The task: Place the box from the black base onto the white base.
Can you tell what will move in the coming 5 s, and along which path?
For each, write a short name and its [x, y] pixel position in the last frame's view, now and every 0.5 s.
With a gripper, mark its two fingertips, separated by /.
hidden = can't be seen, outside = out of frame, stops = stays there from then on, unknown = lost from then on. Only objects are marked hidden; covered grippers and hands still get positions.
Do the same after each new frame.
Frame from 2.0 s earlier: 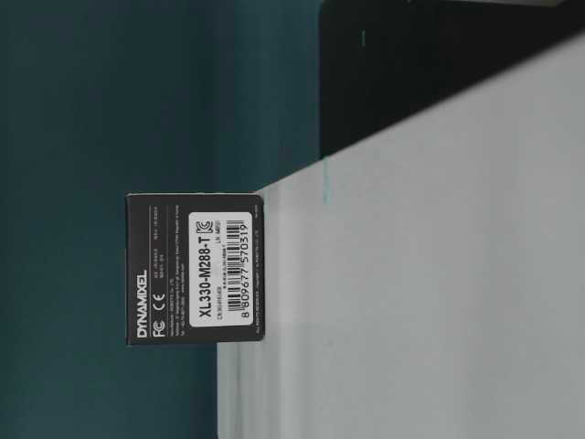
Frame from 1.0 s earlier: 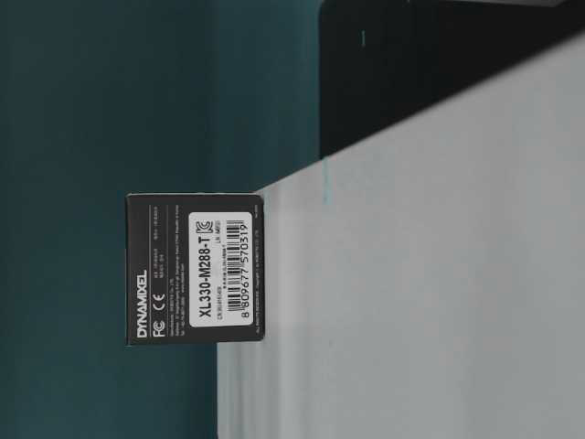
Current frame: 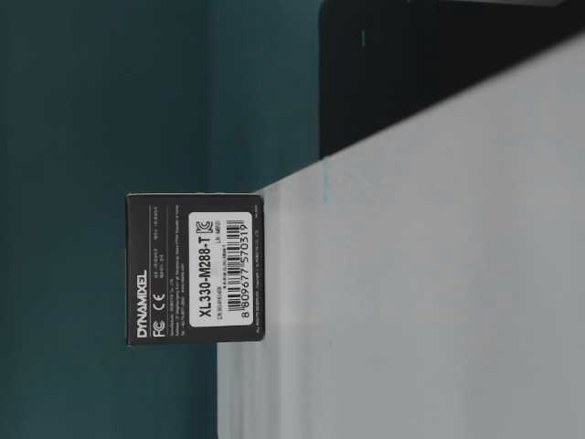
black and white Dynamixel box: [507, 1] [507, 1] [507, 1] [507, 1] [507, 1] [507, 1] [507, 1] [376, 3] [168, 13] [63, 123] [125, 243]
black robot gripper: outside outside outside outside outside outside outside outside outside [85, 140]/[96, 133] [172, 255]/[172, 228]

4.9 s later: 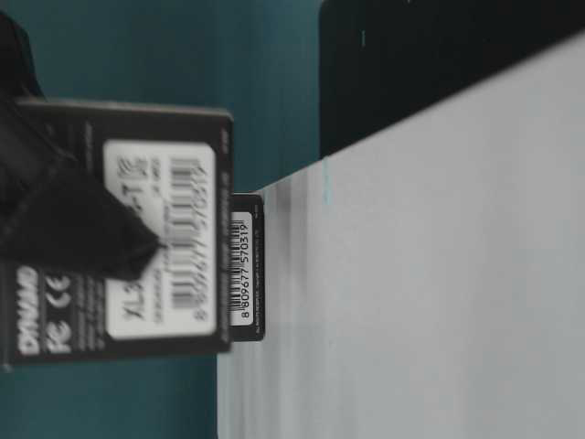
black and white Dynamixel box: [115, 232] [169, 294] [200, 314] stops
black robot gripper: [162, 244]/[165, 219] [217, 306]/[206, 269] [251, 328]/[231, 288] [318, 315]/[223, 274] outside outside outside outside outside outside outside

